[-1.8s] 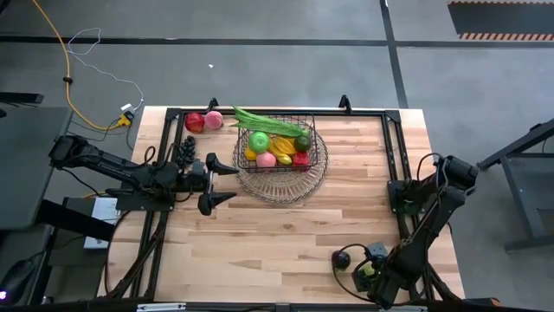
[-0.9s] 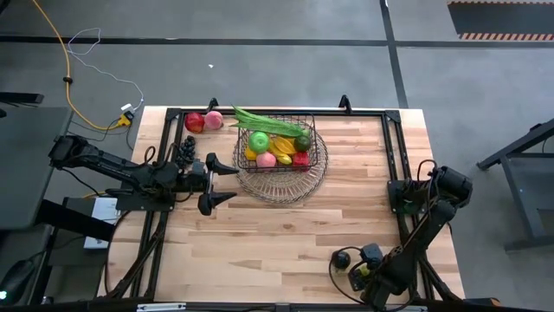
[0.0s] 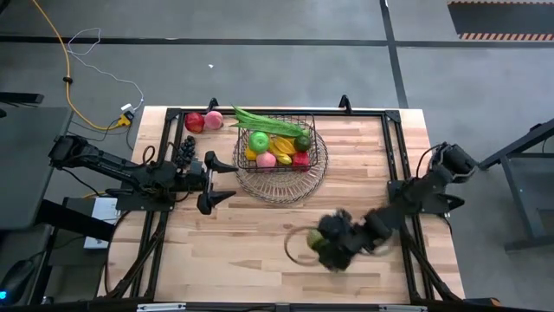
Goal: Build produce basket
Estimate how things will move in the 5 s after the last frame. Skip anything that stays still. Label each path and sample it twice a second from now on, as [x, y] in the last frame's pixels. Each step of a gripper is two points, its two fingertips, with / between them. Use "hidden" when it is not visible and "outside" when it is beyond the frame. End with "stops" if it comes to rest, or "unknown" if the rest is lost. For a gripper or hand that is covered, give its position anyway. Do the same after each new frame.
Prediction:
green pear: [319, 240] [304, 217] [290, 182] [280, 158] [281, 144] stops
robot's right gripper: [314, 248]/[322, 232] [299, 225]/[301, 210] [284, 196]/[284, 178] [271, 162]/[279, 147] [275, 148]/[286, 139] [275, 151]/[285, 140] [274, 151]/[286, 136] [291, 173]/[298, 154] [302, 180]/[306, 160] [302, 185]/[305, 165] [322, 236]/[324, 219]

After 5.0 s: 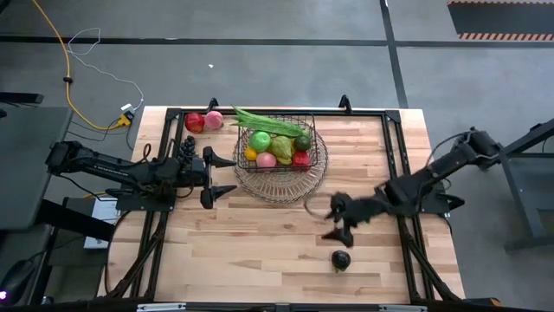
dark purple round fruit: [341, 260] hidden hidden hidden hidden hidden hidden [313, 202] [308, 170] [305, 150] [305, 150]
robot's right gripper: [322, 236]/[324, 219] [334, 262]/[347, 245] [334, 266]/[350, 252] [336, 266]/[351, 252] [337, 265]/[349, 251] [361, 252]/[367, 238] [354, 234]/[360, 220] [301, 205]/[304, 191] [297, 171]/[301, 158] [298, 152]/[306, 142] [297, 153]/[306, 142]

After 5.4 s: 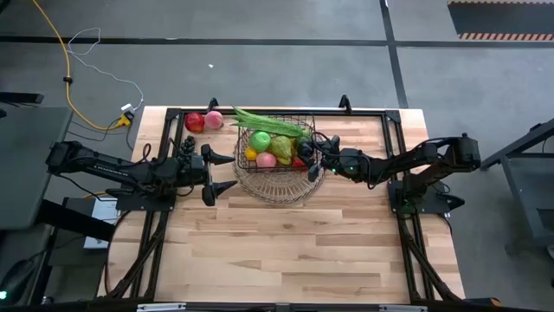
dark purple round fruit: [305, 150] [297, 158] stops
robot's left gripper: [236, 160]/[238, 181] [236, 160]/[238, 181] [236, 160]/[238, 182] [223, 146]/[235, 160] [189, 144]/[208, 149] [180, 147]/[199, 150] [173, 150]/[192, 149] [177, 149]/[196, 148] [174, 153]/[189, 152] stops
robot's right gripper: [297, 154]/[306, 143] [296, 156]/[306, 140] [297, 183]/[298, 162] [297, 181]/[298, 159] [297, 180]/[299, 159] stops

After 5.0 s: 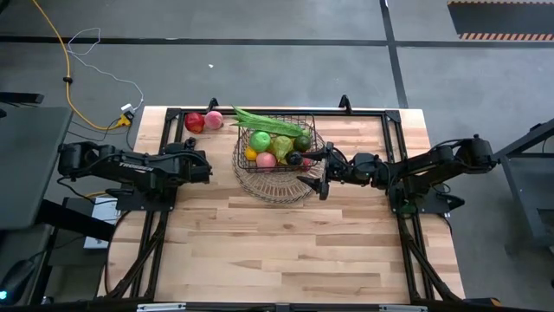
bunch of dark grapes: [186, 153] hidden hidden [185, 154] [185, 154] [185, 154] [185, 154] [192, 151] [202, 147] [212, 156] [229, 180]
robot's left gripper: [174, 151]/[189, 150] [178, 150]/[193, 151] [183, 143]/[197, 145] [183, 141]/[196, 143] [185, 142]/[197, 145] [185, 143]/[197, 147] [188, 144]/[194, 146] [196, 137]/[199, 138] [208, 132]/[210, 133] [213, 145]/[215, 147] [228, 171]/[228, 174]

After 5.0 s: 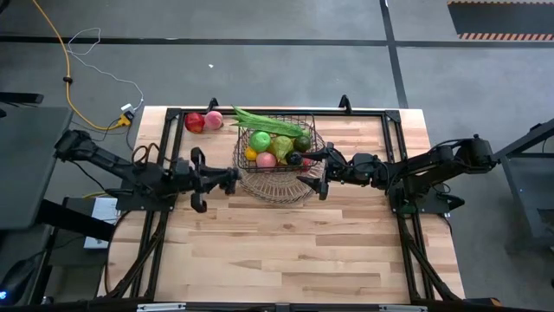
bunch of dark grapes: [229, 180] [238, 165] [249, 150] [255, 152] [257, 157] stops
robot's left gripper: [228, 171]/[228, 174] [231, 165]/[232, 168] [250, 143]/[251, 145] [257, 138]/[258, 141] [252, 134]/[258, 146] [234, 151]/[238, 166] [229, 159]/[231, 174] [229, 159]/[231, 175] [228, 157]/[231, 173] [226, 152]/[232, 174] [209, 125]/[224, 140]

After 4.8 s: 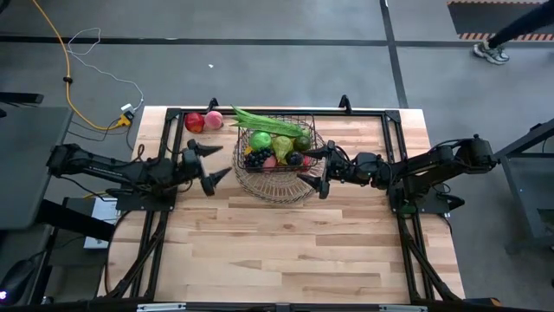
pink peach: [214, 120] hidden [214, 120] [214, 120] [215, 120] [214, 114] [214, 85] [226, 132] [225, 163] [227, 162] [230, 155]
robot's left gripper: [223, 147]/[232, 167] [199, 96]/[219, 107] [204, 110]/[223, 117] [206, 111]/[224, 118] [207, 117]/[224, 124] [209, 118]/[221, 123] [206, 84]/[221, 89] [229, 135]/[232, 148] [229, 157]/[229, 173] [229, 158]/[230, 174] [229, 149]/[234, 163]

